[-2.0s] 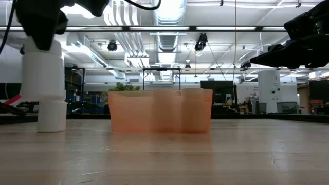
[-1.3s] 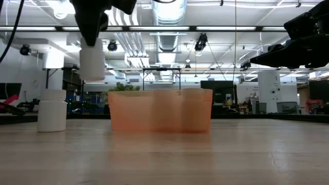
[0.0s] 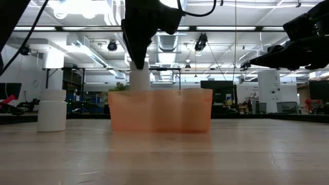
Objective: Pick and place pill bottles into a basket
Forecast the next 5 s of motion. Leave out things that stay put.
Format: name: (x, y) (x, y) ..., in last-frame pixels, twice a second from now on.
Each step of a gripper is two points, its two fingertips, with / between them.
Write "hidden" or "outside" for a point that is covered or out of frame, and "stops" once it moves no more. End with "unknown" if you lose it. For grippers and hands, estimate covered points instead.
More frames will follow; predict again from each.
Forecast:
white pill bottle: (139, 83) (136, 89) (132, 101) (127, 107) (125, 110) stops
robot's left gripper: (137, 69)/(137, 67) (134, 77)/(134, 76) (128, 88)/(128, 86) (126, 94)/(126, 93) (127, 93)/(127, 92) (130, 70)/(127, 65) (112, 57)/(102, 49) (87, 82)/(73, 79) (88, 83)/(70, 81) (90, 70)/(73, 66) (75, 80)/(58, 77)

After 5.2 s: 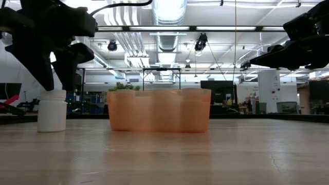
white pill bottle: (52, 111) (52, 111) (53, 111) (59, 108) (89, 78) (118, 59) (133, 63) (137, 82) (137, 99) (136, 109) hidden
robot's left gripper: (72, 85)/(55, 82) (68, 90)/(51, 89) (64, 95)/(48, 94) (67, 92)/(56, 91) (90, 64)/(83, 63) (115, 45)/(110, 44) (132, 54)/(129, 52) (133, 71)/(129, 70) (137, 91)/(134, 92) (136, 98)/(131, 99) (141, 80)/(139, 78)

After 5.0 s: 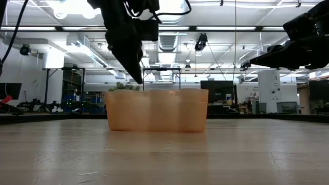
robot's left gripper: (141, 80)/(139, 78) (155, 76)/(155, 74) (158, 34)/(157, 27) (115, 19)/(110, 10) (101, 16)/(94, 6) (89, 27)/(81, 19) (82, 41)/(72, 36) (81, 46)/(71, 42) (82, 47)/(71, 43) (83, 54)/(72, 50) (83, 59)/(73, 56)

